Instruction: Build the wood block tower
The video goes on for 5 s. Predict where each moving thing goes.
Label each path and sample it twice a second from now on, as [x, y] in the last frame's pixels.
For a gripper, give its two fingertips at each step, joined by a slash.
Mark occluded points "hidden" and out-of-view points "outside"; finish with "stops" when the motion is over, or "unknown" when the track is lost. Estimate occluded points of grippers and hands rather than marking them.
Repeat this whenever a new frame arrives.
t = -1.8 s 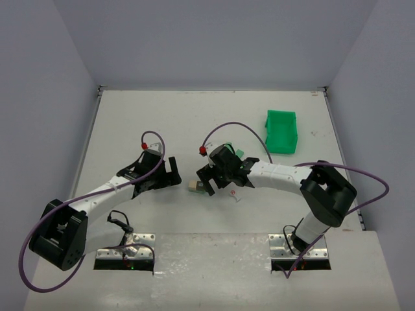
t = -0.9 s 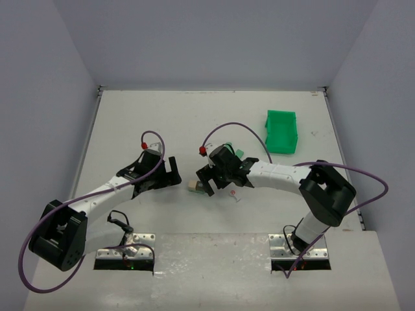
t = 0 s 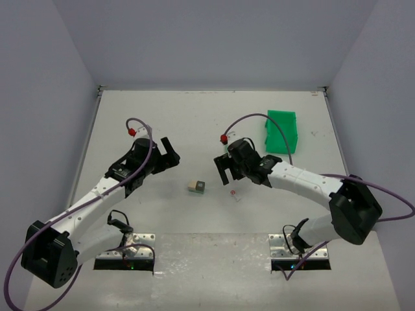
green rectangular block: hidden [237, 156] [237, 156] [236, 156] [225, 159] [213, 161] [204, 165] [207, 175] hidden hidden hidden
robot's left gripper: [158, 163]/[179, 157] [157, 163]/[177, 157] [157, 164]/[177, 159] [156, 165]/[177, 160] [155, 164]/[175, 159] [153, 166]/[173, 160] [153, 168]/[173, 162] [149, 170]/[170, 164] [146, 174]/[167, 167] [143, 173]/[165, 166] [141, 173]/[162, 165]
robot's right gripper: [222, 175]/[242, 167] [232, 165]/[248, 153] [230, 164]/[244, 150] [230, 163]/[242, 151] [232, 161]/[240, 155] [218, 154]/[226, 146] [209, 173]/[203, 161] [207, 178]/[197, 170] [200, 178]/[188, 173] [201, 181]/[189, 177] [204, 184]/[192, 182]

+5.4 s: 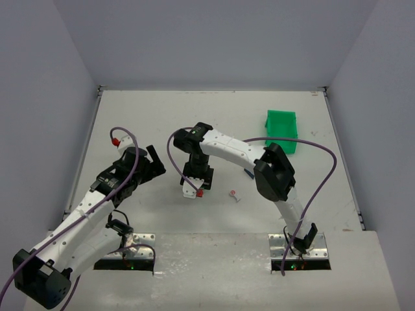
robot's left gripper: [140, 173]/[162, 165] [140, 174]/[162, 166] [141, 174]/[162, 166] [141, 174]/[163, 166] [142, 174]/[163, 166] [142, 174]/[163, 166] [142, 174]/[164, 166] [142, 174]/[164, 166] [142, 171]/[164, 163] [149, 151]/[170, 143] [146, 152]/[167, 145]
robot's right gripper: [204, 185]/[192, 182] [206, 186]/[193, 183] [206, 186]/[192, 183] [207, 186]/[191, 183] [208, 187]/[190, 183] [207, 188]/[185, 183] [205, 188]/[183, 183] [205, 187]/[182, 181] [213, 192]/[191, 185] [200, 188]/[187, 166] [189, 181]/[197, 161]

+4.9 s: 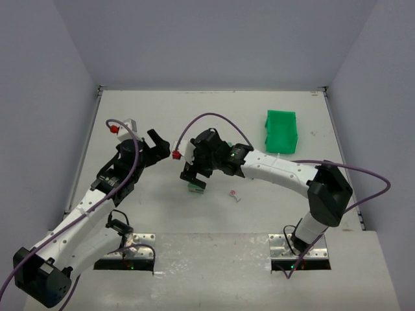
robot's right gripper: [190, 182]/[197, 160] [188, 185]/[196, 165] [188, 186]/[196, 166] [188, 187]/[196, 166] [188, 187]/[196, 166] [188, 187]/[196, 167] [190, 185]/[200, 163] [234, 177]/[254, 171] [240, 177]/[260, 174] [242, 179]/[261, 176] [228, 156]/[247, 152]

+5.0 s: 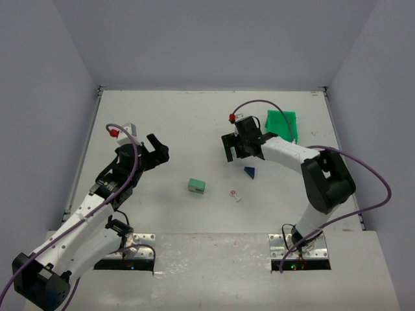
green cylinder block: hidden [228, 150] [228, 152] [219, 163] [211, 172] [210, 173] [207, 172] [198, 170] [192, 173] hidden hidden
robot's left gripper: [146, 154]/[167, 147] [144, 154]/[165, 147] [146, 154]/[167, 148] [179, 155]/[195, 156] [197, 164]/[212, 168] [202, 165]/[209, 167] [205, 165]/[209, 167] [189, 160]/[194, 161] [184, 165]/[189, 166] [194, 171]/[200, 172] [190, 170]/[196, 171]
robot's right gripper: [228, 156]/[247, 152] [223, 153]/[239, 149] [227, 155]/[231, 154] [221, 162]/[224, 159] [209, 177]/[211, 172] [209, 178]/[210, 173] [208, 180]/[211, 170] [212, 180]/[223, 162] [223, 170]/[241, 158] [230, 166]/[250, 156] [233, 167]/[253, 157]

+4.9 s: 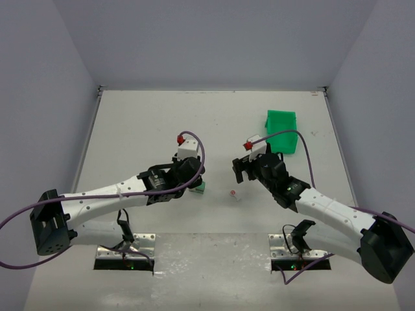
robot's left gripper: [190, 170]/[196, 171] [190, 171]/[195, 172] [190, 171]/[196, 172] [190, 173]/[195, 174] [191, 173]/[196, 174] [191, 173]/[196, 174] [189, 173]/[198, 175] [185, 171]/[204, 176] [179, 152]/[204, 155] [161, 156]/[185, 153] [161, 156]/[185, 154]
robot's right gripper: [233, 167]/[253, 157] [233, 167]/[253, 157] [233, 167]/[253, 158] [233, 167]/[253, 158] [233, 167]/[253, 158] [234, 167]/[254, 158] [234, 167]/[254, 158] [233, 169]/[253, 160] [227, 175]/[245, 164] [225, 197]/[239, 185] [230, 195]/[235, 190]

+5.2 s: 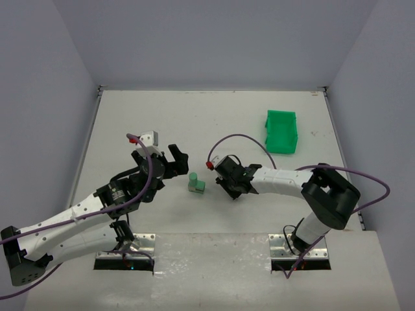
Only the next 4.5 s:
robot's left gripper: [162, 157]/[185, 155] [174, 159]/[197, 161] [205, 166]/[223, 174] [214, 168]/[224, 173] [221, 171]/[224, 172] [223, 172]/[224, 172] [228, 146]/[229, 148] [233, 128]/[233, 130] [214, 163]/[213, 165] [211, 177]/[211, 178]
robot's right gripper: [231, 194]/[234, 192] [229, 188]/[231, 185] [218, 175]/[220, 172] [218, 177]/[220, 173] [219, 176]/[221, 172] [217, 182]/[227, 164] [225, 189]/[239, 168] [240, 178]/[260, 165] [255, 170]/[279, 165] [256, 171]/[279, 170]

